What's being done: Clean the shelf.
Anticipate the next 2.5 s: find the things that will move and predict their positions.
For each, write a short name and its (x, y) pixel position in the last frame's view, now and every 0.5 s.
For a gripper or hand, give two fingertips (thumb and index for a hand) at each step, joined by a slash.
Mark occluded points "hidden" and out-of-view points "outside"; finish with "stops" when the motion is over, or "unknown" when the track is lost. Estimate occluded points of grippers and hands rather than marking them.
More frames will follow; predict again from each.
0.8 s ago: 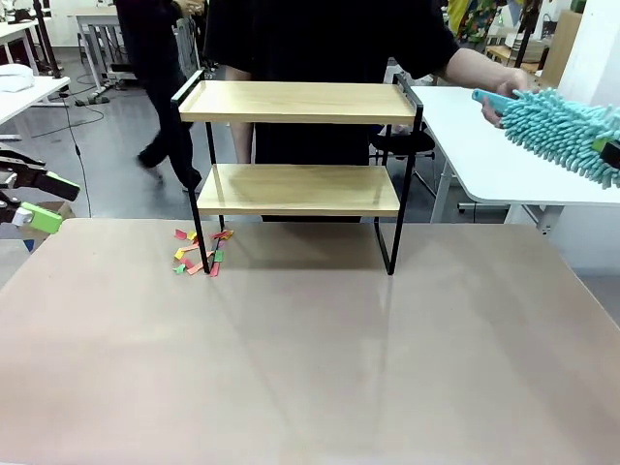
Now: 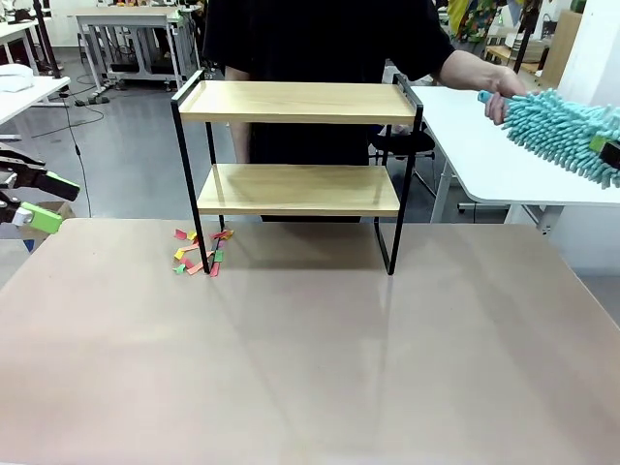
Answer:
turquoise microfiber duster: (564, 133) (561, 128) (552, 125) (550, 122) hidden hidden
human hand on the right: (525, 98)/(508, 118) (526, 93)/(506, 116) (511, 88)/(492, 113) (509, 88)/(490, 114) (465, 113)/(449, 133) (392, 155)/(383, 164)
robot's right gripper: (618, 147)/(585, 143) outside outside outside stops

